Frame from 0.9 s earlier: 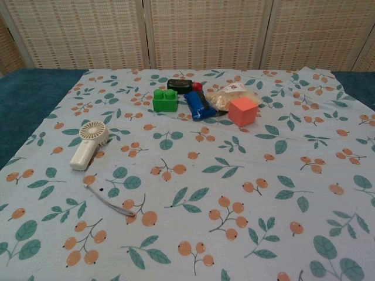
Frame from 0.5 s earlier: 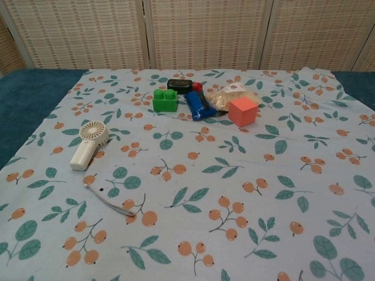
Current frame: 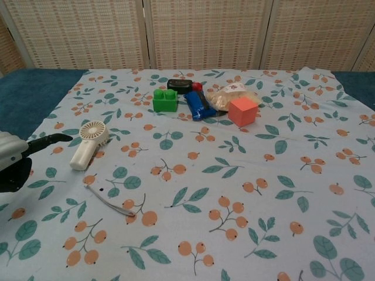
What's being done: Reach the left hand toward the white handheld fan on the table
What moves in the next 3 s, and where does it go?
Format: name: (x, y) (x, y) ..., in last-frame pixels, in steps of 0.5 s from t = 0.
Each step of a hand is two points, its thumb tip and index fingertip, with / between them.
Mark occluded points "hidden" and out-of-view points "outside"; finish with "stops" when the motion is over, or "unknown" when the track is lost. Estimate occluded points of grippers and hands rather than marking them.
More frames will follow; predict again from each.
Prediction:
five-fingered robot hand: (28, 161)/(71, 139) (46, 157)/(84, 138) (48, 156)/(85, 138) (48, 157)/(84, 139) (49, 159)/(86, 140) stops

